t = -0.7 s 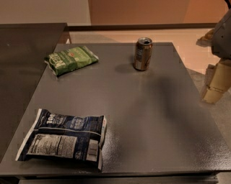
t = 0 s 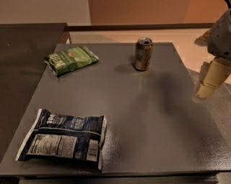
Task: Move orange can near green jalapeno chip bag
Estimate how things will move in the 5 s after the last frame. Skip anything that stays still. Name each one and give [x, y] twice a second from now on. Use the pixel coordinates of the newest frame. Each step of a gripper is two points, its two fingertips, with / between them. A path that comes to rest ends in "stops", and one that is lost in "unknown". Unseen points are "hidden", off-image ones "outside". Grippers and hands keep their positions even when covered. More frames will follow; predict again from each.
orange can: [143, 54] [143, 54] [143, 54] [143, 54] [143, 54] [143, 54] [143, 54] [143, 54] [143, 54] [139, 53] [128, 52]
robot gripper: [197, 99]/[196, 42] [186, 89]/[192, 39] [175, 79]/[189, 36] [163, 72]/[180, 36] [152, 69]/[170, 37] [146, 67]/[165, 36] [139, 64]/[160, 36] [135, 61]/[152, 38] [136, 58]/[145, 44] [133, 56]/[137, 47] [123, 54]/[127, 45]

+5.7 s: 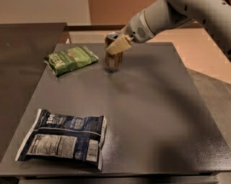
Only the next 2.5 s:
orange can: [114, 50] [105, 53] [98, 56] [96, 57] [94, 58] [93, 58]
robot gripper: [109, 52]/[113, 43] [99, 55]/[104, 46] [92, 57]/[97, 49] [91, 59]/[96, 50] [89, 60]/[94, 51] [87, 60]/[92, 51]

